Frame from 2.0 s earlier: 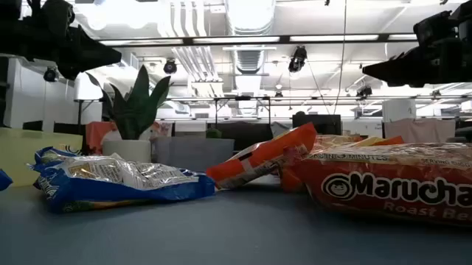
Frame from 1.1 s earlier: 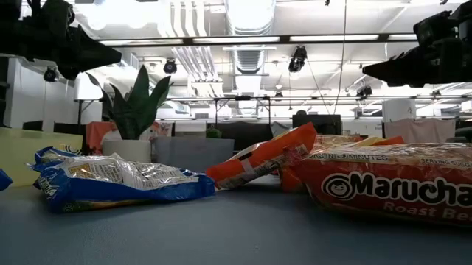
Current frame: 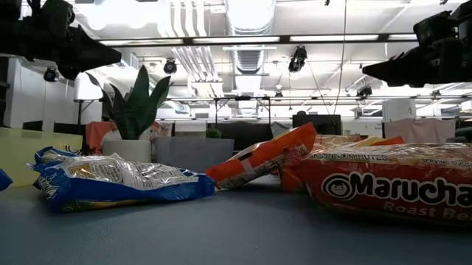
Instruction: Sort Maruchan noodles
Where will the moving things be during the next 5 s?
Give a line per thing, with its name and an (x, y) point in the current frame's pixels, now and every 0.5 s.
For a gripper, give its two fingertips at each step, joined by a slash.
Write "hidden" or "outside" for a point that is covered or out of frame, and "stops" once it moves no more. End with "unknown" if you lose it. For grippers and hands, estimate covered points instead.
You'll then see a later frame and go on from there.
robot's left gripper: (121, 60)/(121, 58) (121, 60)/(121, 58) (121, 60)/(121, 58) (121, 60)/(121, 58) (121, 60)/(121, 58) (121, 59)/(121, 56) (119, 14)/(117, 7) outside outside (233, 11)/(233, 3) (264, 59)/(265, 55)
robot's right gripper: (364, 83)/(362, 84) (364, 83)/(362, 84) (364, 83)/(362, 84) (364, 83)/(362, 84) (364, 83)/(362, 84) (359, 84)/(359, 86) (350, 78)/(350, 80) (346, 61)/(346, 63) (351, 85)/(351, 88) (353, 95)/(353, 98) (345, 85)/(345, 87)

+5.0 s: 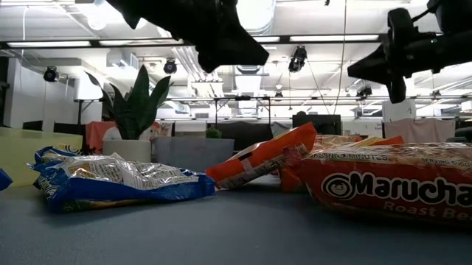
orange and yellow noodle packet: (319, 153) (319, 153) (319, 153) (319, 153) (319, 153) (319, 153) (319, 153) (315, 150) (312, 149) (310, 148) (310, 146)
robot's left gripper: (264, 61)/(265, 57) (271, 86)/(273, 82) (271, 89)/(273, 87) (271, 90)/(272, 87) (273, 103)/(275, 101) (281, 120)/(283, 119) (292, 148)/(295, 148) (286, 169)/(289, 169) (282, 173)/(285, 173) (278, 175)/(282, 175) (277, 175)/(281, 176)
robot's right gripper: (344, 83)/(345, 86) (338, 63)/(338, 66) (327, 83)/(328, 86) (312, 58)/(313, 62) (328, 103)/(329, 105) (338, 121)/(340, 123) (332, 119)/(342, 129) (317, 131)/(332, 144) (311, 145)/(326, 156) (302, 139)/(315, 153) (299, 139)/(311, 153)

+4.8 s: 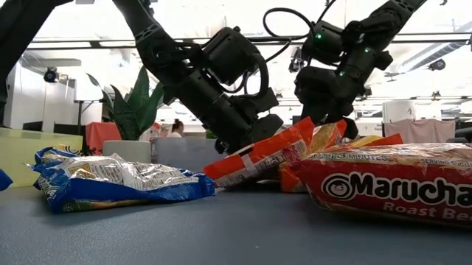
orange and yellow noodle packet: (310, 146) (310, 146) (308, 145) (307, 143) (306, 138) (299, 110) (292, 74) (312, 91) (333, 108) (344, 120) (347, 129)
robot's left gripper: (277, 175)/(281, 176) (278, 175)/(281, 176) (278, 175)/(281, 176) (278, 175)/(282, 176) (274, 168)/(277, 169) (264, 101)/(266, 100) (238, 40)/(239, 37) (237, 42)/(238, 38) (234, 46)/(235, 41) (233, 50)/(234, 45) (235, 49)/(236, 45)
robot's right gripper: (299, 138)/(312, 153) (297, 138)/(309, 153) (294, 146)/(306, 160) (295, 147)/(305, 159) (297, 142)/(302, 148) (292, 106)/(296, 114) (286, 69)/(289, 76) (315, 91)/(315, 92) (337, 112)/(340, 113) (338, 122)/(344, 123) (340, 130)/(349, 130)

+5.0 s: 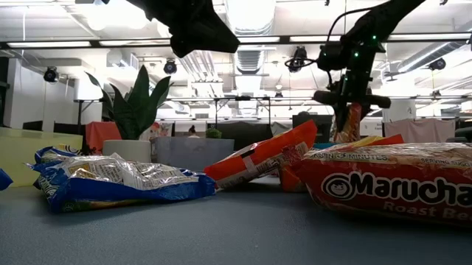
orange and yellow noodle packet: (347, 129) (337, 130) (330, 129) (327, 129) (327, 133) (327, 138) (328, 142) (329, 143) (331, 144) stops
robot's right gripper: (340, 130)/(349, 130) (331, 129)/(337, 129) (328, 128)/(326, 126) (326, 127)/(324, 125) (327, 131)/(325, 129) (327, 140)/(326, 137) (328, 144)/(326, 141) (328, 145)/(326, 141) (326, 145)/(325, 140) (324, 143)/(324, 138) (327, 143)/(329, 139)

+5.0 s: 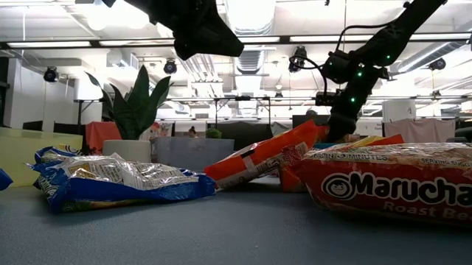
blue and yellow noodle packet: (87, 171) (87, 171) (87, 171) (87, 171) (87, 171) (87, 171) (87, 171) (87, 171) (87, 171) (89, 171) (111, 170)
robot's left gripper: (239, 52)/(240, 49) (239, 52)/(241, 48) (239, 52)/(241, 48) (239, 52)/(241, 48) (239, 52)/(241, 48) (238, 70)/(240, 66) (209, 95)/(207, 88) (133, 148)/(135, 147) (129, 151)/(131, 150) (134, 150)/(136, 150) (134, 168)/(136, 169)
robot's right gripper: (327, 143)/(329, 139) (322, 134)/(324, 129) (317, 125)/(320, 121) (325, 131)/(326, 132) (316, 126)/(316, 126) (306, 96)/(306, 96) (302, 66)/(302, 66) (306, 47)/(305, 47) (305, 52)/(305, 52) stops

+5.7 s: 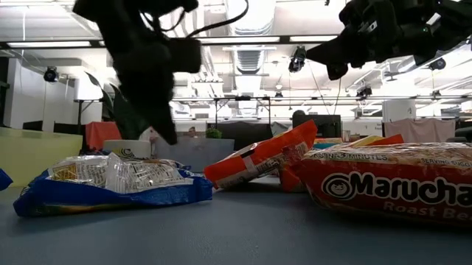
blue noodle packet with nutrition label: (113, 185) (110, 186) (106, 186) (103, 186) (103, 186) (103, 186) (103, 186) (103, 186) (96, 188) (93, 188) (91, 188)
blue and yellow noodle packet: (140, 170) (145, 170) (149, 171) (153, 171) (153, 171) (153, 171) (154, 170) (156, 169) (162, 166) (168, 154) (172, 146)
robot's left gripper: (171, 142)/(171, 142) (148, 151)/(147, 152) (206, 134)/(207, 132) (143, 125)/(146, 122) (133, 134)/(152, 128) (132, 146)/(150, 144) (136, 164)/(154, 162) (147, 163)/(155, 161) (161, 150)/(164, 150) (180, 121)/(182, 120) (182, 114)/(184, 113)
robot's right gripper: (306, 55)/(306, 55) (307, 58)/(307, 59) (307, 58)/(307, 59) (307, 59)/(307, 59) (307, 59)/(307, 59) (307, 59)/(307, 59) (307, 59)/(307, 59) (307, 59)/(307, 59) (308, 63)/(308, 63) (310, 68)/(310, 68) (310, 69)/(310, 69)

